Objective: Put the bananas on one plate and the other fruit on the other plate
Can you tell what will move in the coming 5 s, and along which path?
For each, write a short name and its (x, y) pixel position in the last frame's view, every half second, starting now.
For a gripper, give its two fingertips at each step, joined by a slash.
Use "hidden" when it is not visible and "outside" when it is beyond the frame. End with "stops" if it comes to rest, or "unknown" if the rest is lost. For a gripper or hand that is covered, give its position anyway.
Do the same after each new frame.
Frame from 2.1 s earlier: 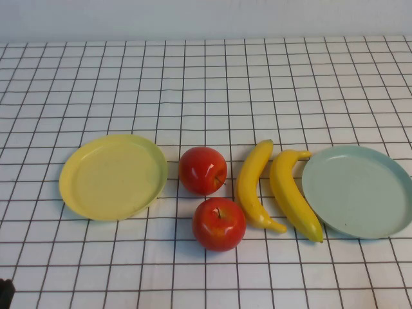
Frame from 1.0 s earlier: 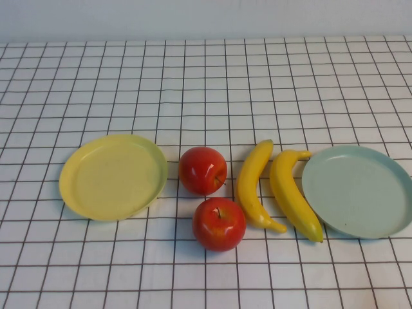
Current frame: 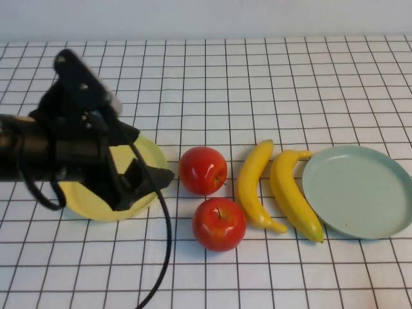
red apple: (219, 224) (219, 224) (219, 224) (219, 224) (220, 226) (223, 228) (220, 214) (215, 190) (210, 166) (147, 160) (96, 154)
robot's left gripper: (137, 140)/(165, 177) (148, 156)/(179, 185) (215, 171)/(245, 202) (213, 191)/(242, 224) (201, 194)/(227, 228) (206, 204)/(233, 236) (208, 205)/(235, 238) (204, 198)/(230, 231) (185, 143)/(216, 170) (71, 119)/(108, 131) (79, 145)/(112, 151)

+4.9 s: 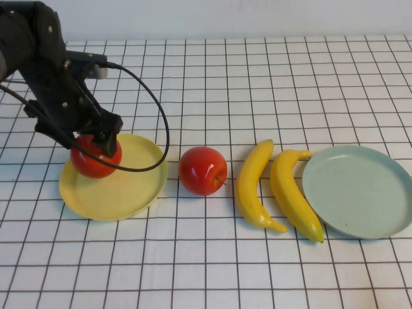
robot's left gripper: (75, 145)/(109, 151) (76, 143)/(112, 150) (70, 152)/(107, 159) (74, 147)/(111, 153) (82, 124)/(120, 128) (156, 111)/(183, 138) (199, 130)/(219, 166) (196, 152)/(213, 179) (186, 137)/(216, 156) (193, 146)/(221, 166) (191, 148)/(218, 169)

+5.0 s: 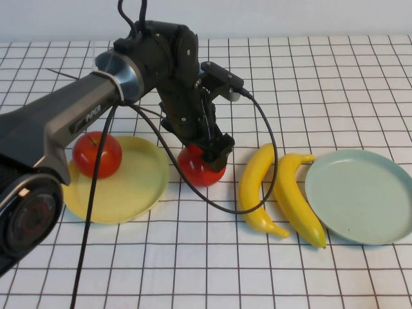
red apple: (202, 164) (201, 164) (203, 170) (208, 179) (204, 182) (199, 188) (199, 191) (199, 194) stops
robot's left gripper: (191, 148)/(218, 169) (191, 148)/(217, 169) (185, 147)/(209, 167) (177, 121)/(203, 142) (198, 128)/(228, 150) (210, 157)/(238, 181) (218, 157)/(247, 186) (196, 144)/(226, 169) (184, 176)/(214, 198) (185, 176)/(214, 199) (187, 178)/(213, 197)

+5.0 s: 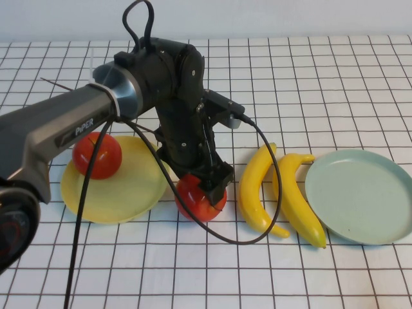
red apple: (201, 196) (171, 191) (142, 186) (122, 185) (115, 190) (108, 195) (112, 195) stops
robot's left gripper: (187, 178)/(213, 197) (139, 119)/(171, 140) (105, 164)/(136, 179) (97, 161)/(131, 177) (128, 123)/(163, 143) (158, 111)/(159, 111) (25, 149)/(25, 149) outside outside outside (1, 297)/(1, 297)

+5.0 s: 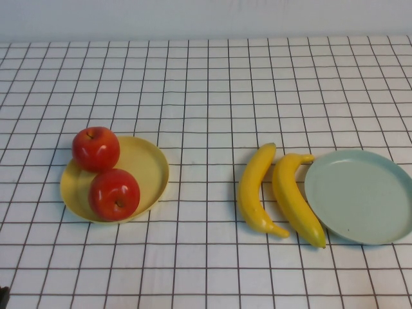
robot's right gripper: outside outside outside outside outside (389, 170)/(389, 170) (308, 182)/(317, 179) (264, 198)/(294, 189) (270, 197)/(297, 188) (278, 194)/(294, 189) (268, 198)/(291, 191)

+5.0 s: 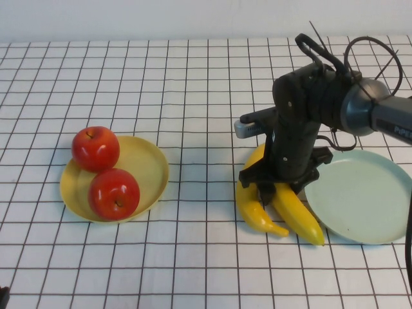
thick yellow banana: (289, 199) (304, 144) (341, 174) (379, 203) (384, 202) stops
curved yellow banana: (254, 192) (253, 191) (253, 191) (253, 191) (253, 191) (253, 191) (253, 188) (277, 152) (345, 195) (338, 203) (339, 201)
robot's right gripper: (268, 198)/(291, 191) (284, 137)/(306, 133) (371, 195)/(395, 193) (362, 193)/(391, 192) (347, 134)/(381, 132) (245, 181)/(273, 177) (232, 199)/(258, 194) (249, 157)/(269, 152) (330, 202)/(354, 203) (325, 197)/(358, 201) (367, 157)/(372, 157)

